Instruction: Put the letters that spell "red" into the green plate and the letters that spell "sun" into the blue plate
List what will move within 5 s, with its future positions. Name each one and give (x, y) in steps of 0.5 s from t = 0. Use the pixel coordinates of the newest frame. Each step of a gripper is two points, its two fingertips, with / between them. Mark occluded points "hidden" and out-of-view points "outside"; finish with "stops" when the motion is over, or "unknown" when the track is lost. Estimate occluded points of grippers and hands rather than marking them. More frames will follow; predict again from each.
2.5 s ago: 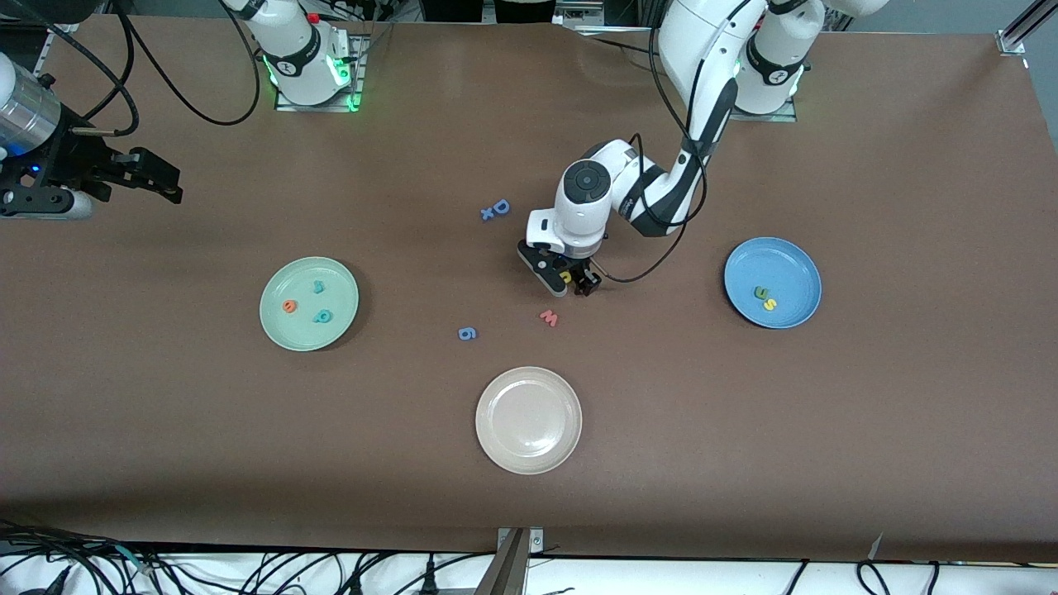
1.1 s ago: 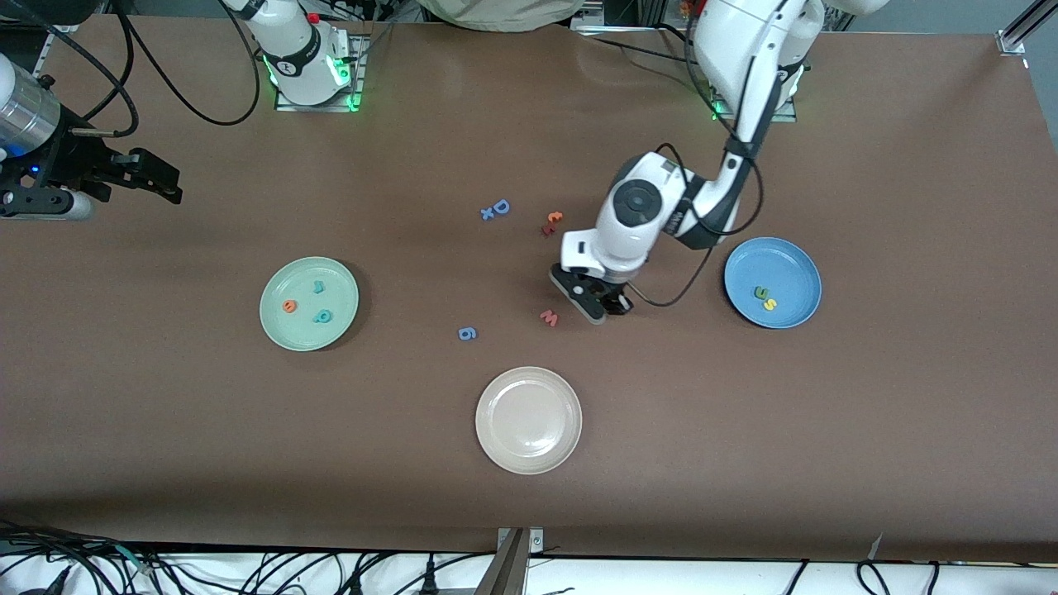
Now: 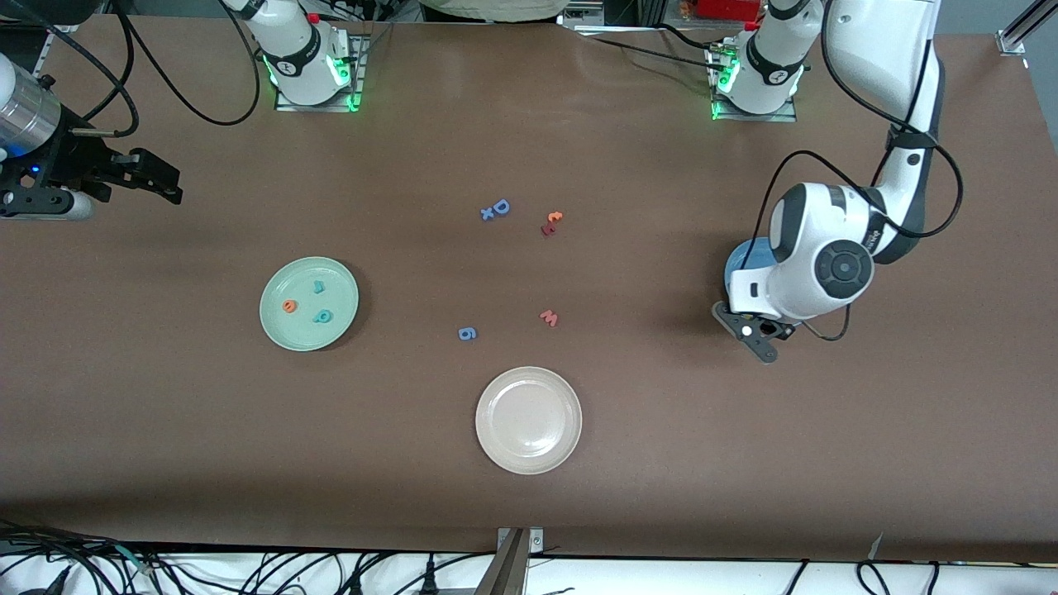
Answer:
robot's left gripper: (738, 311)/(747, 320) (766, 299)/(776, 307) (760, 286)/(786, 307) (762, 277)/(803, 304) (773, 260)/(824, 275) (812, 250)/(869, 259) (829, 248)/(888, 256) (822, 248)/(880, 256) (825, 250)/(883, 258) (825, 253)/(884, 261) (832, 260)/(892, 268)

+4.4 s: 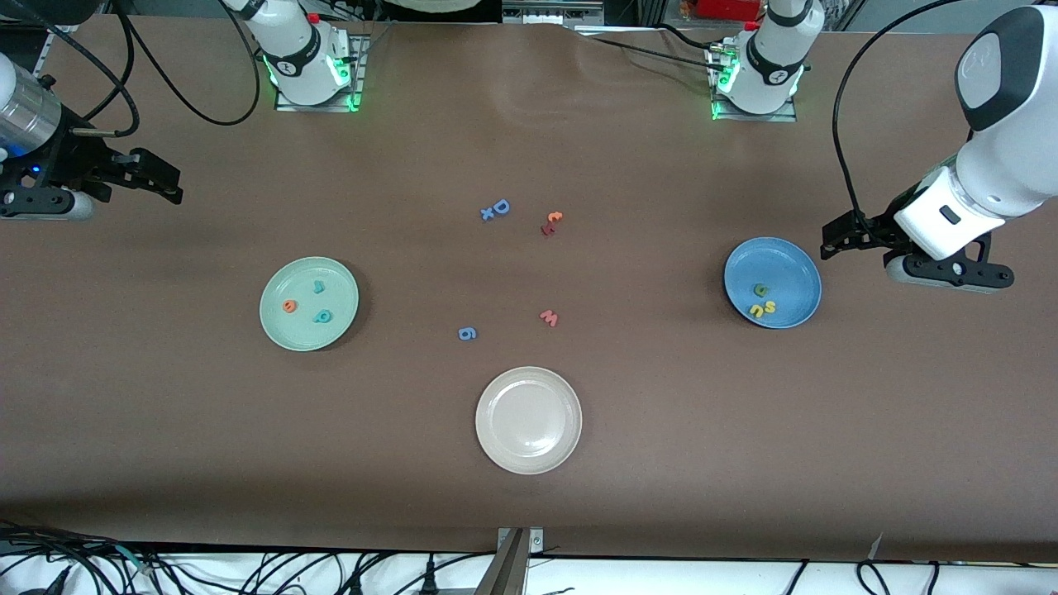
robot's left gripper: (825, 253)/(883, 261) (831, 259)/(890, 267) (841, 261)/(900, 268) (867, 249)/(930, 256) (876, 247)/(940, 253) (882, 247)/(947, 253) (887, 244)/(954, 251) (888, 218)/(954, 226) (886, 210)/(953, 217) stops

